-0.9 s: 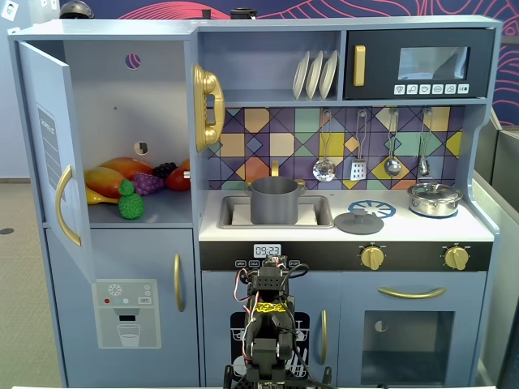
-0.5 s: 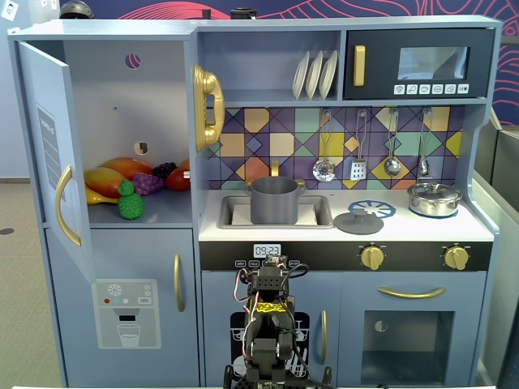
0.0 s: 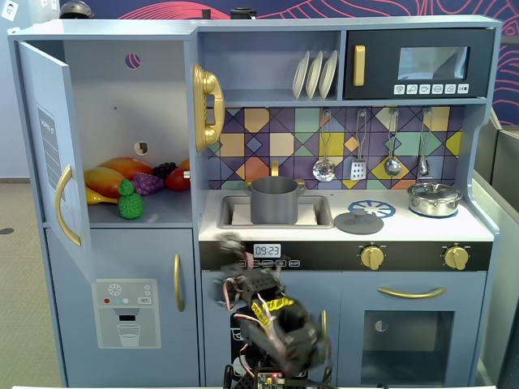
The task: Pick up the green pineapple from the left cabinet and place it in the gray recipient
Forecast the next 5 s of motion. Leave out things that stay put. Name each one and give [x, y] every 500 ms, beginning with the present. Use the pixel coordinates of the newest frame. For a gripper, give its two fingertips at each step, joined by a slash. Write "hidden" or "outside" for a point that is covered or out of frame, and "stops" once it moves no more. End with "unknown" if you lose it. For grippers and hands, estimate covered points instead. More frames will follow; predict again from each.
green toy pineapple: [130, 202] [130, 202] [128, 201] [126, 201] [145, 191] [194, 169] [249, 152] hidden hidden hidden [271, 199]
black robot gripper: [221, 267]/[229, 263] [156, 231]/[170, 224] [136, 223]/[157, 216] [116, 215]/[145, 208] [126, 201]/[158, 194] [178, 176]/[207, 169] [241, 161]/[266, 160] [257, 170]/[283, 170] [253, 175]/[281, 175] [262, 226]/[277, 226] [268, 267]/[273, 267]

